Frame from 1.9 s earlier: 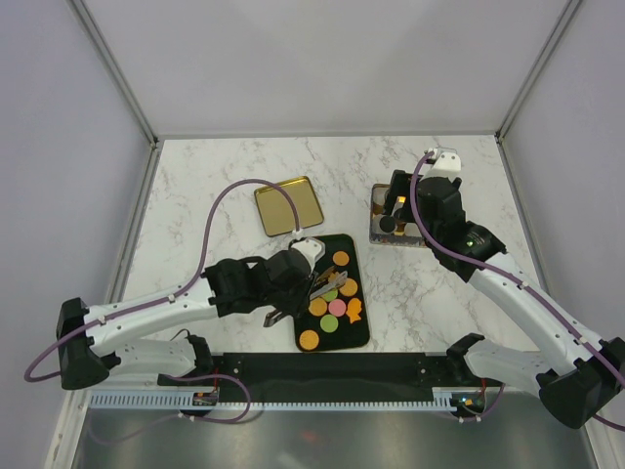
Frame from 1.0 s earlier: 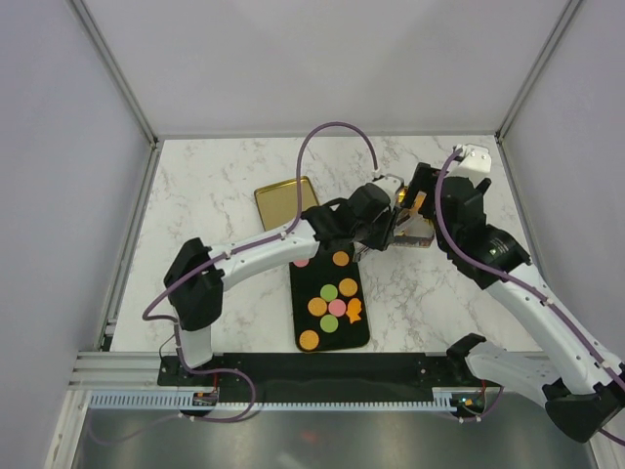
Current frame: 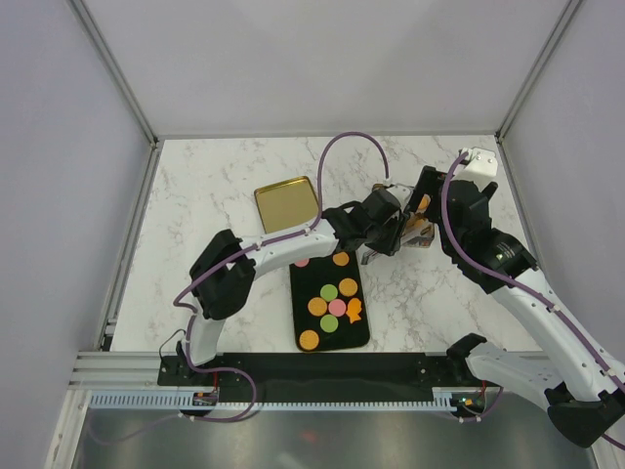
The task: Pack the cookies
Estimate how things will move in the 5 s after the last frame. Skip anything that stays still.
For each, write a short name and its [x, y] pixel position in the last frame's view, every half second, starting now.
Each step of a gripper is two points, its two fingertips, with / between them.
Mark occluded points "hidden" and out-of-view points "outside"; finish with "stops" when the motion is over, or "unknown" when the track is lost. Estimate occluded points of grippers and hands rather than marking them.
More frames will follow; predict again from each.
metal tongs: [394, 243] [394, 242] [379, 232] [293, 224] [235, 224] [229, 229] stops
Santa tin lid with gold inside: [289, 206] [289, 206] [289, 206] [289, 206] [289, 206] [289, 206] [289, 206] [288, 206] [300, 199] [301, 196] [307, 201]
robot's left gripper: [388, 242]/[399, 248] [386, 241]/[400, 248] [378, 235]/[391, 241] [275, 218]/[290, 215] [222, 242]/[236, 231] [221, 243]/[241, 228] [216, 239]/[238, 221] [235, 226]/[258, 212] [253, 215]/[276, 201] [260, 213]/[281, 200] [278, 197]/[285, 192]
robot's right gripper: [418, 187]/[457, 196] [417, 187]/[457, 196] [416, 187]/[456, 196] [378, 182]/[415, 185] [339, 193]/[371, 191] [325, 206]/[353, 202] [314, 208]/[337, 205] [320, 206]/[320, 206] [332, 200]/[332, 200] [332, 198]/[332, 198] [339, 210]/[339, 210]

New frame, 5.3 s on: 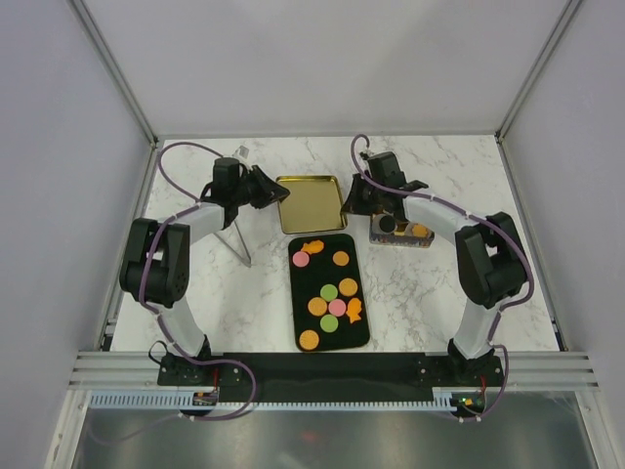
round orange cookie: [420, 230] [420, 230] [420, 230] [420, 230] [420, 230] [420, 230] [418, 229] [410, 227] [405, 227] [405, 227] hidden
Santa tin lid with gold inside: [311, 204] [309, 203] [311, 208] [312, 209] [316, 208] [342, 188] [391, 163] [401, 187] [397, 188] [390, 194] [386, 204]
square cookie tin: [401, 215] [401, 215] [401, 215] [401, 215] [401, 215] [401, 215] [400, 215] [393, 214] stops
robot's left gripper: [286, 193]/[288, 192] [285, 191]/[287, 190] [287, 196]/[289, 194] [290, 197]/[292, 196] [285, 197]/[298, 188] [265, 154]/[285, 141] [309, 169]/[328, 160] [334, 176]/[354, 169] [337, 179]/[356, 171] [341, 183]/[360, 177] [347, 199]/[366, 193]
robot's right gripper: [343, 211]/[344, 211] [337, 216]/[362, 209] [308, 255]/[328, 231] [306, 235]/[322, 215] [312, 225]/[315, 222] [337, 201]/[340, 198] [400, 161]/[403, 161] [407, 187]/[408, 189] [415, 182]/[415, 185] [399, 192]/[399, 194] [398, 204]/[398, 206]

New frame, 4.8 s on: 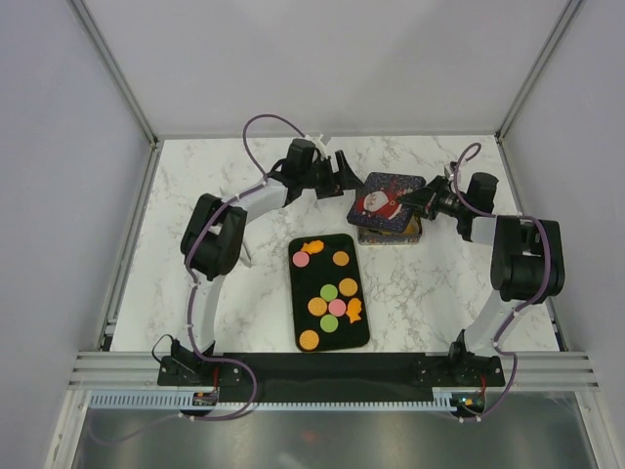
Santa tin lid with gold inside: [387, 202] [386, 206] [390, 208] [394, 209] [397, 209] [399, 209] [401, 207] [401, 208] [401, 208] [398, 207] [391, 205]
square cookie tin: [389, 214] [389, 214] [392, 214] [392, 214] [392, 214] [394, 214] [399, 214] [402, 213] [403, 213] [399, 213] [390, 213]
robot's left gripper: [344, 193]/[363, 186] [350, 200]/[370, 194] [352, 202]/[372, 197] [355, 202]/[374, 199] [357, 203]/[376, 200] [357, 204]/[376, 200] [357, 203]/[376, 200] [358, 203]/[377, 200] [358, 203]/[377, 200] [358, 203]/[377, 199] [352, 198]/[372, 193]
robot's right gripper: [398, 200]/[398, 202] [399, 206]/[400, 208] [403, 209]/[405, 214] [409, 210]/[413, 217] [412, 211]/[419, 220] [416, 209]/[425, 219] [417, 207]/[429, 217] [421, 207]/[434, 218] [425, 201]/[443, 214] [416, 201]/[435, 213] [404, 204]/[422, 218]

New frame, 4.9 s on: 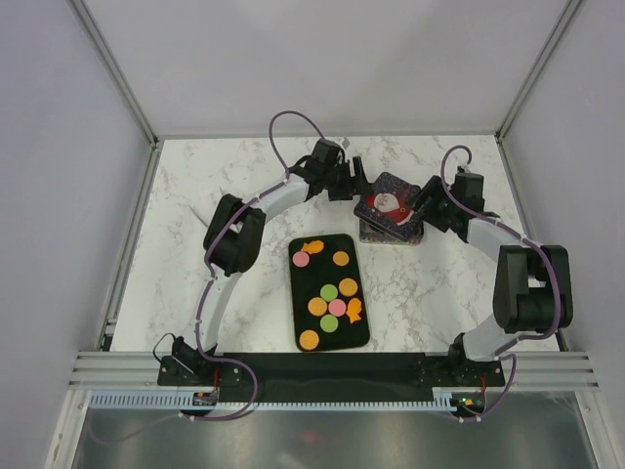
square cookie tin: [392, 213] [382, 212] [382, 212] [382, 212] [382, 212] [381, 218] stops
robot's left gripper: [353, 199]/[372, 194] [348, 194]/[367, 189] [345, 197]/[364, 192] [343, 197]/[362, 192] [342, 200]/[361, 196] [338, 206]/[360, 201] [339, 215]/[362, 210] [336, 217]/[360, 212] [351, 237]/[377, 227] [353, 237]/[378, 225] [354, 246]/[378, 231]
robot's right gripper: [405, 204]/[424, 218] [397, 205]/[415, 219] [398, 202]/[418, 213] [397, 195]/[416, 204] [396, 194]/[415, 204] [395, 202]/[414, 212] [394, 210]/[415, 219] [393, 210]/[414, 220] [393, 211]/[414, 220] stops

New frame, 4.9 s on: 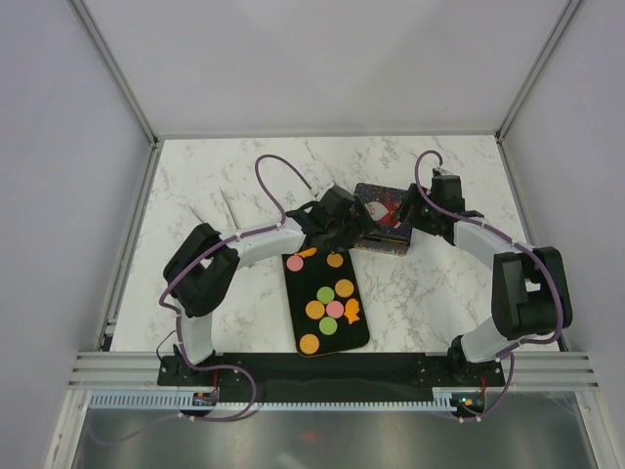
Santa tin lid with gold inside: [383, 212] [383, 212] [382, 210] [382, 205] [383, 202] [383, 200] [381, 198] [376, 197] stops
square cookie tin: [382, 222] [382, 222] [381, 218] [381, 211] [383, 208] [383, 205] [381, 203] [376, 202] stops
robot's left gripper: [354, 244]/[378, 230] [357, 246]/[381, 230] [351, 232]/[371, 216] [352, 219]/[368, 205] [349, 211]/[362, 200] [348, 207]/[359, 198] [347, 205]/[358, 197] [347, 202]/[356, 195] [343, 200]/[353, 193] [342, 199]/[351, 192] [336, 200]/[351, 190]
robot's right gripper: [394, 215]/[415, 224] [394, 216]/[415, 224] [393, 218]/[413, 226] [386, 222]/[405, 230] [382, 223]/[404, 230] [402, 194]/[424, 202] [396, 206]/[417, 214] [375, 217]/[396, 222] [368, 219]/[388, 223] [364, 222]/[380, 225] [360, 217]/[380, 220]

